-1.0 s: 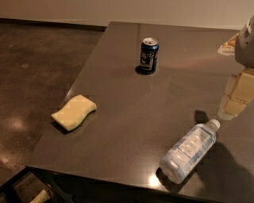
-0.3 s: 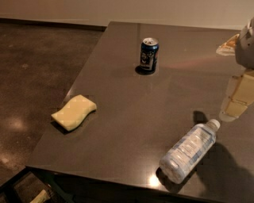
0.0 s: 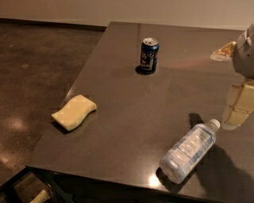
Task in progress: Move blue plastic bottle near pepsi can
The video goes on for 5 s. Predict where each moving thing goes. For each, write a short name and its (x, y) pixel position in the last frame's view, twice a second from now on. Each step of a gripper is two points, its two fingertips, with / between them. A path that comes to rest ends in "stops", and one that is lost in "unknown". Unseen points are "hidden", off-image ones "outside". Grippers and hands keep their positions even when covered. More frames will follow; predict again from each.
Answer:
clear plastic bottle with blue label: (189, 152) (189, 152) (189, 152) (189, 152) (189, 152) (190, 152) (192, 154) (190, 147) (187, 130) (176, 104) (167, 86)
robot gripper: (211, 57)/(227, 128) (198, 72)/(231, 142) (188, 86)/(235, 153) (182, 100)/(239, 163) (179, 110)/(241, 170) (180, 120)/(236, 171) (187, 133)/(218, 163) (187, 129)/(212, 154) (185, 114)/(206, 140) (177, 90)/(193, 114) (169, 74)/(181, 95)

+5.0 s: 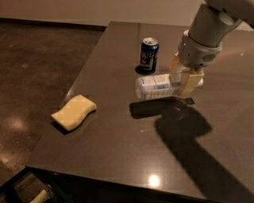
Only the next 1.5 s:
clear plastic bottle with blue label: (167, 86) (164, 79) (165, 76) (166, 74)
robot gripper: (169, 74)/(181, 95) (166, 70)/(176, 88) (166, 68)/(176, 85) (167, 66)/(177, 82)

